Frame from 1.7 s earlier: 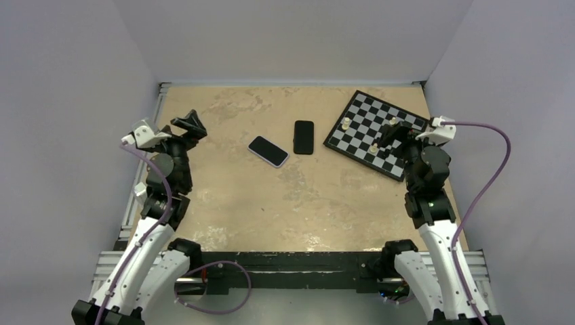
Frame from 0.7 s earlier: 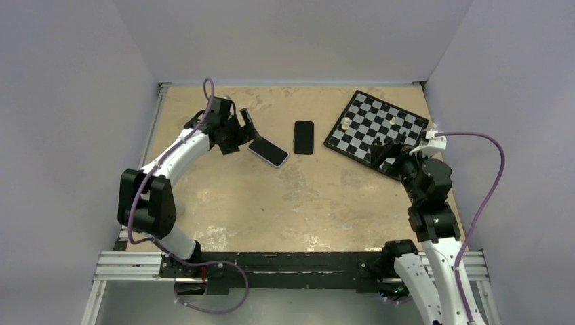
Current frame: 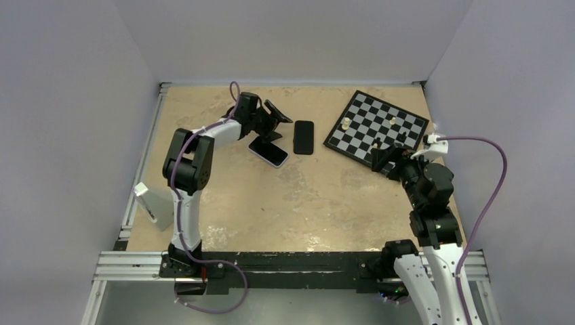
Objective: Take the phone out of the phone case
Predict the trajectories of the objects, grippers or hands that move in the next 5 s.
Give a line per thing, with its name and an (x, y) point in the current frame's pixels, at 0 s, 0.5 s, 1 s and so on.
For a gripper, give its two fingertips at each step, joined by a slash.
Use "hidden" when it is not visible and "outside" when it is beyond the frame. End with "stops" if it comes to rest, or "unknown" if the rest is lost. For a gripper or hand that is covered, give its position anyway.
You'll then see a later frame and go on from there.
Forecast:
phone in a lavender case: (269, 152) (269, 152) (269, 152) (264, 158) (256, 171) (255, 174) (256, 176) (257, 179) (258, 181) (258, 185) (259, 187)
robot's left gripper: (281, 135)/(291, 122) (268, 151)/(283, 139) (278, 140)/(290, 129) (279, 144)/(289, 134) (250, 160)/(269, 151) (239, 150)/(262, 147) (241, 176)/(263, 172) (245, 187)/(269, 189) (246, 166)/(270, 170) (250, 181)/(271, 185) (251, 184)/(269, 191)

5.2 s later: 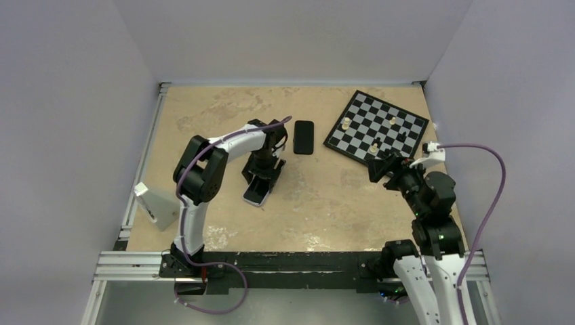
phone in a lavender case: (260, 187) (271, 177) (274, 168) (280, 165) (281, 167) (281, 167) (280, 168) (295, 168) (308, 170) stops
robot's left gripper: (253, 185)/(271, 192) (263, 176)/(282, 179) (266, 169)/(285, 168) (272, 166)/(289, 167) (272, 167)/(290, 169) (273, 167)/(290, 170) (272, 168)/(290, 171) (270, 166)/(288, 172) (281, 178)/(289, 182) (292, 179)/(296, 183) (301, 185)/(301, 185)
robot's right gripper: (367, 159)/(389, 162) (309, 186)/(325, 188) (294, 175)/(310, 178) (298, 139)/(310, 143) (291, 146)/(303, 149) (287, 146)/(298, 148) (282, 152)/(287, 152) (295, 153)/(296, 153) (318, 152)/(318, 152) (316, 154)/(316, 154) (313, 152)/(315, 150)

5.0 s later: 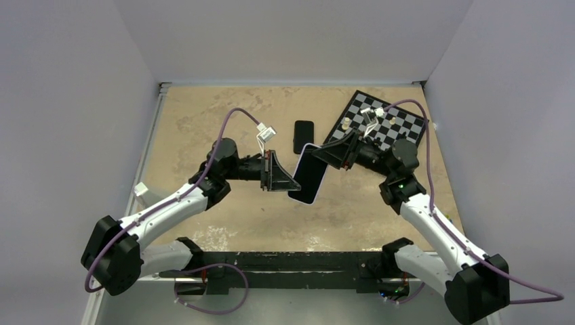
robot's left gripper: (301, 186)/(301, 186) (298, 186)/(298, 186) (288, 190)/(288, 194) (287, 197)/(287, 201) (287, 199)/(286, 202) (288, 199)/(287, 201) (289, 200)/(288, 201) (290, 191)/(289, 197) (288, 187)/(288, 195) (288, 192)/(288, 197) (289, 195)/(288, 197)
robot's right gripper: (313, 152)/(314, 149) (310, 156)/(310, 155) (309, 157)/(309, 157) (308, 156)/(308, 155) (308, 154)/(307, 153) (307, 155)/(307, 154) (305, 155)/(305, 154) (304, 155)/(304, 154) stops

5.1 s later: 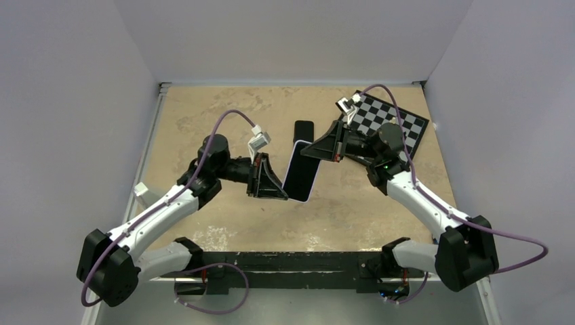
phone in a lavender case: (302, 171) (305, 168) (302, 166) (303, 164) (303, 161) (300, 161) (299, 162) (303, 161) stops
robot's left gripper: (289, 194)/(288, 196) (293, 191)/(292, 193) (295, 192)/(293, 195) (291, 180)/(291, 192) (287, 186)/(287, 196) (292, 183)/(292, 190) (293, 188)/(293, 194) (298, 188)/(297, 190) (300, 186)/(299, 189) stops
robot's right gripper: (301, 151)/(301, 150) (304, 147)/(303, 147) (289, 145)/(288, 146) (293, 142)/(292, 143) (294, 135)/(294, 135) (290, 138)/(290, 139) (290, 137)/(290, 138) (293, 136)/(293, 136) (299, 135)/(298, 135) (295, 133)/(294, 133) (288, 129)/(287, 130)

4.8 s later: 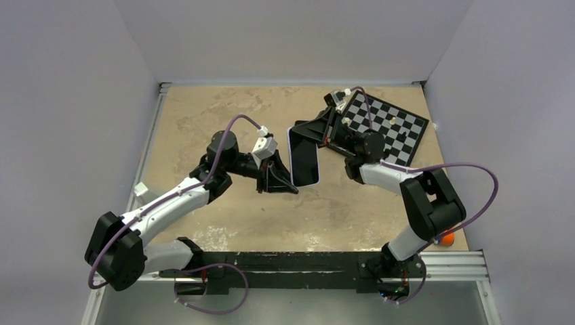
robot's left gripper: (299, 184)/(299, 187) (299, 178)/(298, 186) (292, 174)/(293, 187) (297, 183)/(295, 199) (301, 188)/(301, 193) (303, 188)/(302, 191) (306, 184)/(306, 186) (302, 178)/(302, 180) (284, 173)/(286, 177) (297, 172)/(298, 172) (297, 178)/(298, 178)
robot's right gripper: (291, 130)/(289, 131) (289, 128)/(288, 129) (286, 137)/(285, 137) (286, 132)/(286, 132) (286, 131)/(285, 132) (287, 131)/(287, 132) (298, 131)/(298, 131) (301, 126)/(300, 126) stops

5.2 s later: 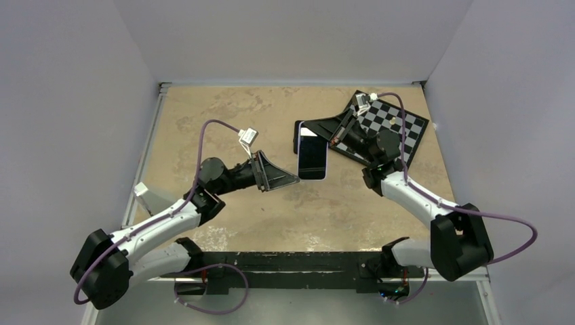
phone in a lavender case: (313, 151) (313, 150) (313, 150) (312, 151) (311, 151) (308, 148) (301, 137) (294, 128) (298, 135) (298, 138) (298, 141)
robot's left gripper: (298, 177)/(299, 178) (301, 176)/(302, 175) (306, 173)/(307, 172) (306, 173)/(307, 173) (305, 171)/(307, 171) (303, 171)/(304, 171) (295, 150)/(295, 150) (295, 152)/(295, 152) (296, 158)/(297, 158) (296, 159)/(296, 159) (298, 163)/(298, 163)
robot's right gripper: (304, 123)/(304, 123) (305, 122)/(305, 123) (306, 121)/(306, 122) (303, 125)/(303, 125) (302, 126)/(302, 126) (300, 127)/(300, 127) (288, 165)/(293, 162) (306, 167)/(310, 164) (305, 165)/(305, 164) (307, 166)/(307, 164) (310, 155)/(310, 155)

